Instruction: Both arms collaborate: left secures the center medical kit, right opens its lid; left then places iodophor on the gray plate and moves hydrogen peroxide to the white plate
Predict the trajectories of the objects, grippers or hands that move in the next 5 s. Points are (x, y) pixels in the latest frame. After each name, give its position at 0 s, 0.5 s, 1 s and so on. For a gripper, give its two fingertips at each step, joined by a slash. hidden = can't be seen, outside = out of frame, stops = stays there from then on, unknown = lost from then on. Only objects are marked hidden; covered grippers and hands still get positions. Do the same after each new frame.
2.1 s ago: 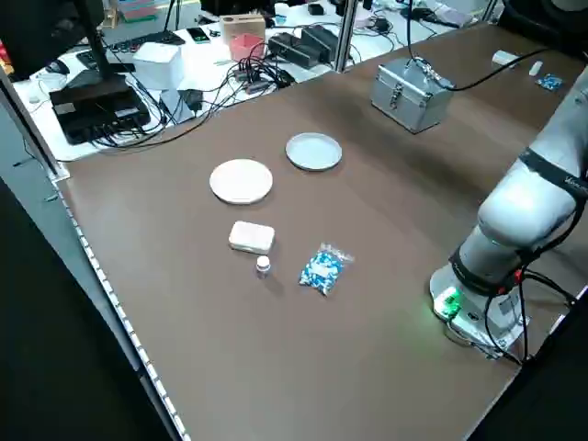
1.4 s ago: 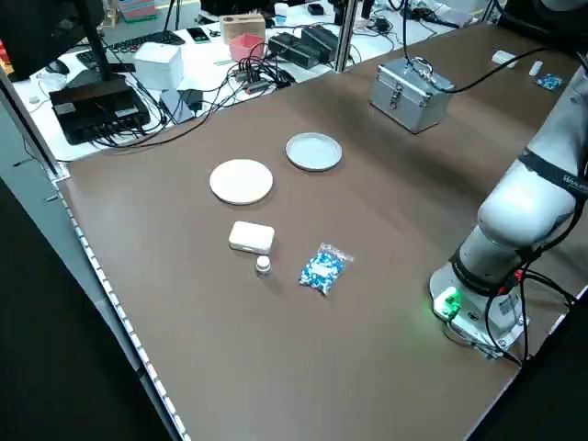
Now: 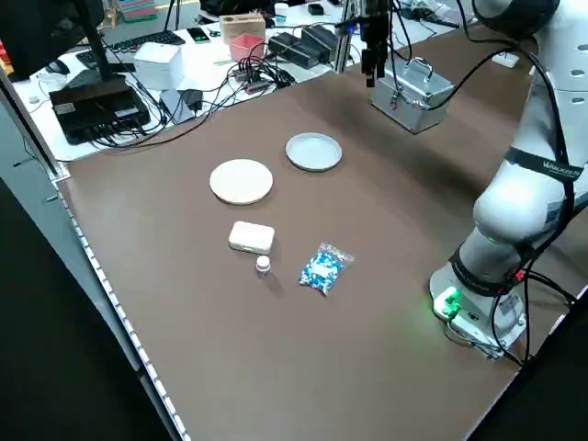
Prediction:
black robot gripper: (370, 87)/(380, 78) (381, 94)/(387, 85) (387, 99)/(392, 90) (393, 104)/(398, 95) (400, 103)/(404, 95) stops

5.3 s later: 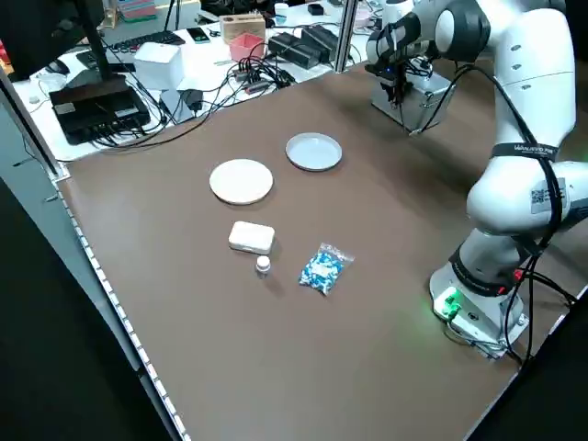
silver medical kit lid: (417, 74) (422, 67) (427, 59) (432, 56) (437, 54) (440, 54) stops
black robot gripper: (401, 103)/(405, 95) (401, 103)/(405, 95) (401, 103)/(405, 95) (401, 103)/(405, 95) (401, 103)/(405, 95) (401, 103)/(405, 95) (391, 99)/(407, 99) (384, 92)/(406, 98) (386, 81)/(408, 89) (395, 74)/(417, 81) (405, 72)/(427, 80)

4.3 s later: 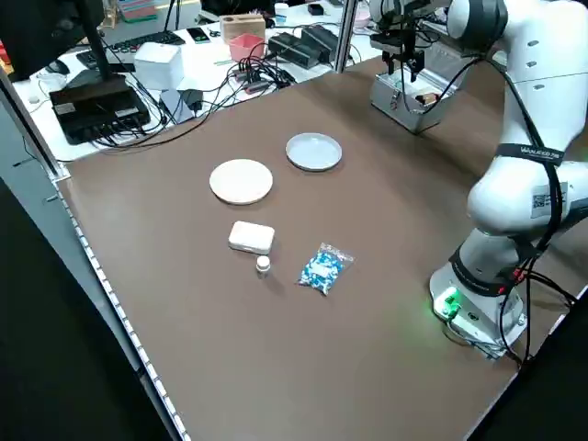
black robot gripper: (390, 74)/(413, 82) (401, 73)/(422, 80) (411, 71)/(432, 79) (419, 71)/(440, 80) (422, 78)/(439, 87) (424, 86)/(439, 94) (426, 90)/(439, 98) stops

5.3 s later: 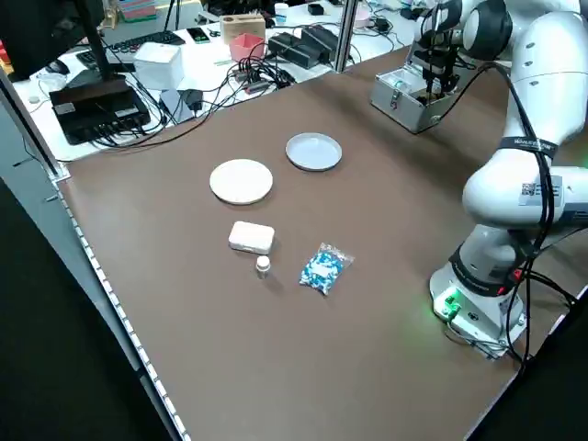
brown bottle with orange cap: (427, 98) (427, 98) (426, 95) (424, 92) (415, 85) (386, 72) (357, 58) (340, 50) (335, 50) (331, 49) (323, 59)
black robot gripper: (428, 93)/(441, 99) (427, 95)/(438, 102) (427, 92)/(436, 99) (427, 88)/(434, 95) (418, 82)/(425, 89) (388, 68)/(395, 74) (359, 53)/(366, 60) (340, 46)/(348, 52) (335, 45)/(342, 52) (330, 44)/(337, 52) (321, 55)/(329, 62)

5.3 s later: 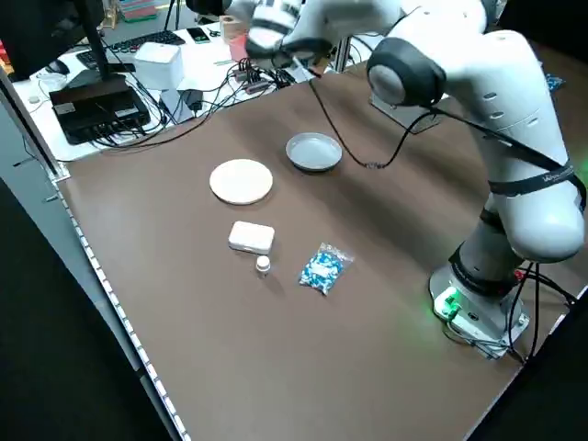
brown bottle with orange cap: (318, 66) (314, 91) (310, 116) (311, 126) (313, 133) (314, 140) stops
black robot gripper: (315, 62)/(323, 69) (311, 87)/(320, 94) (307, 111)/(317, 119) (308, 121)/(317, 129) (309, 129)/(318, 136) (310, 135)/(320, 142) (310, 121)/(322, 130) (310, 107)/(324, 117) (317, 94)/(331, 101) (340, 80)/(352, 77) (364, 66)/(373, 53)

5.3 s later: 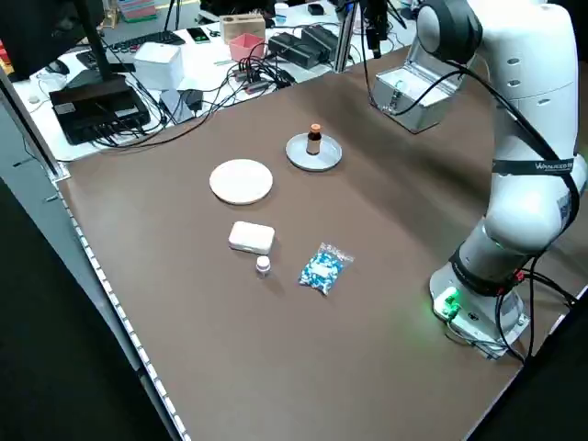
black robot gripper: (377, 59)/(384, 40) (387, 65)/(399, 49) (397, 71)/(414, 58) (404, 76)/(423, 66) (403, 82)/(419, 73) (402, 87)/(416, 79) (402, 89)/(416, 83) (403, 90)/(415, 86) (403, 92)/(414, 89) stops

